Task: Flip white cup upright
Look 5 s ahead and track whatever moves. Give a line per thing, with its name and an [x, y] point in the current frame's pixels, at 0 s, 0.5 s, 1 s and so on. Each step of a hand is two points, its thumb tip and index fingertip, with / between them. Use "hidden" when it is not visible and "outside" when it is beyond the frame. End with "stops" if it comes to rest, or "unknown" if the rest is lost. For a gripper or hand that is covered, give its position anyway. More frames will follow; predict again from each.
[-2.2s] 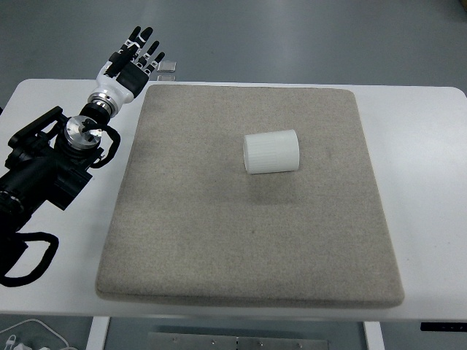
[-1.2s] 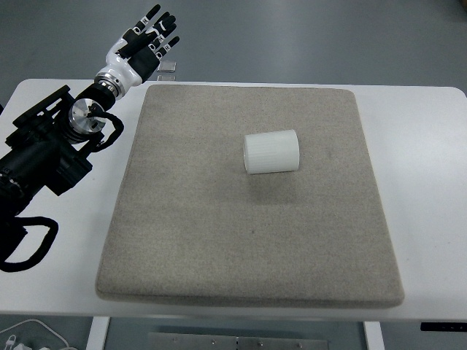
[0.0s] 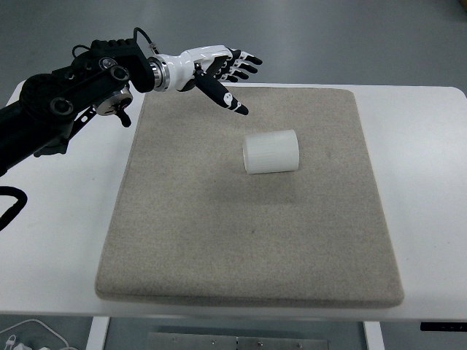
white cup: [271, 152] [271, 152] [271, 152] [271, 152] [271, 152] [271, 152] [270, 141] [266, 98] [254, 69] [237, 65] [220, 74]
black and white robot hand: [247, 113]/[261, 63] [253, 135]/[275, 90] [261, 151]/[287, 107] [268, 164]/[294, 123] [271, 170]/[295, 131] [274, 171]/[297, 134] [277, 161]/[297, 123] [275, 114]/[284, 71] [261, 80]/[256, 36] [242, 73]/[231, 31] [226, 81]/[214, 40]

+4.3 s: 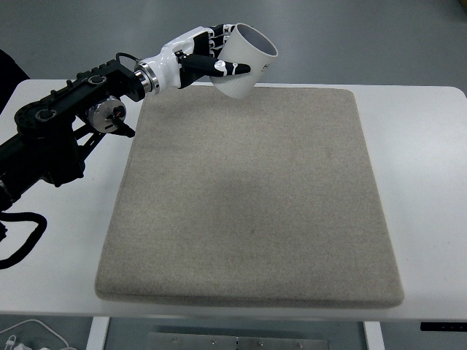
white cup: [244, 61] [228, 70] [211, 79] [200, 94] [203, 108] [203, 117] [203, 120] stops
black and white robot hand: [250, 69]/[239, 26] [233, 78]/[222, 36] [217, 86]/[205, 45] [205, 101]/[193, 62] [209, 116]/[198, 75] [209, 125]/[198, 84] [209, 125]/[197, 83] [210, 119]/[196, 74] [206, 102]/[190, 55] [186, 52]/[159, 18] [163, 28]/[140, 8]

